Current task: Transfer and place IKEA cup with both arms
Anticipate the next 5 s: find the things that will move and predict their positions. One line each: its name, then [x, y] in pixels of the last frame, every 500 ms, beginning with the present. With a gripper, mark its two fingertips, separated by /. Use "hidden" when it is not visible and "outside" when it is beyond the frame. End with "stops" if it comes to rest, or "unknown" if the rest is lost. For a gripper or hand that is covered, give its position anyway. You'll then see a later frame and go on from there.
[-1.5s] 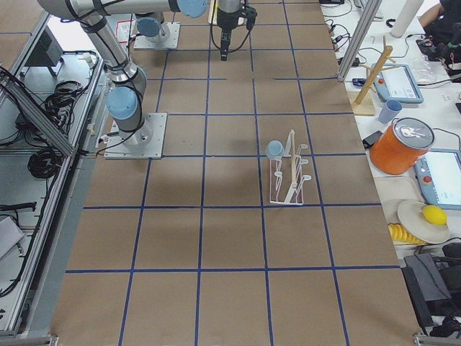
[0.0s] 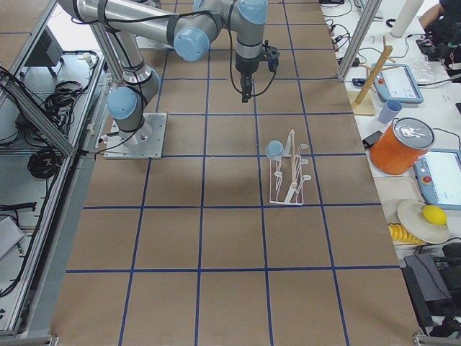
robot's right gripper: [245, 86]/[246, 104] [255, 112]/[258, 131] [260, 125]/[261, 145] [262, 132]/[263, 151] [265, 135]/[266, 154] [268, 135]/[267, 155] [269, 137]/[268, 157] [269, 138]/[268, 157] [270, 138]/[269, 158] [270, 142]/[269, 154] [271, 146]/[271, 149]

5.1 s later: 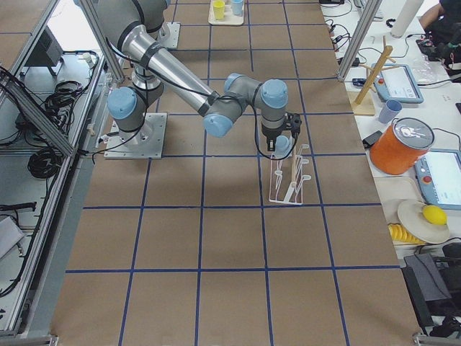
light blue cup: [280, 147] [278, 148] [278, 149] [277, 150] [276, 151] [275, 151] [275, 151] [276, 149] [277, 147] [275, 137] [273, 130]
robot's right gripper: [271, 146]/[271, 149] [272, 139]/[271, 154] [273, 139]/[273, 155] [276, 137]/[276, 153] [279, 137]/[279, 154] [279, 139]/[280, 155] [280, 139]/[281, 153] [280, 138]/[281, 151] [282, 134]/[283, 147] [282, 126]/[283, 140] [274, 105]/[275, 119]

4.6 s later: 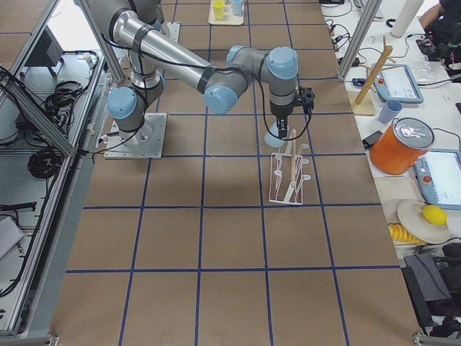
light blue cup: [275, 136] [272, 124] [267, 72] [261, 32] hidden hidden hidden hidden hidden hidden hidden
robot's right gripper: [282, 124]/[283, 138] [273, 101]/[274, 115] [273, 59]/[275, 74] [272, 21]/[270, 37] outside/[261, 14] outside/[256, 2] outside outside outside outside outside

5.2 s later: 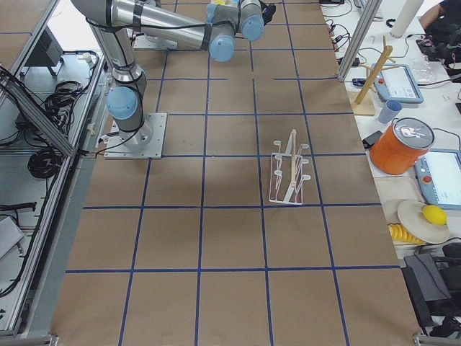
robot's right gripper: outside outside outside outside outside outside outside/[249, 6] [270, 12]/[254, 28] [260, 38]/[244, 54] [242, 50]/[229, 64] [233, 55]/[225, 68]

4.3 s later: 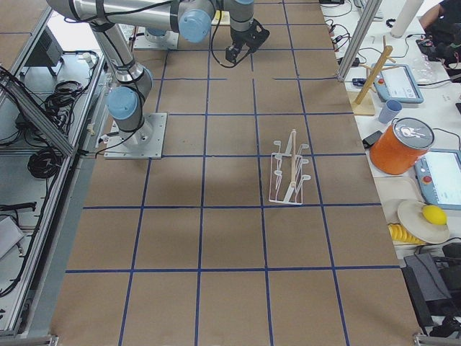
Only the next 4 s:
robot's left gripper: outside outside outside [236, 6]/[236, 6] [235, 10]/[235, 11] [236, 8]/[235, 13] outside outside outside
robot's right gripper: [250, 46]/[236, 61] [236, 54]/[225, 67] [232, 54]/[226, 67] [234, 53]/[228, 67] stops

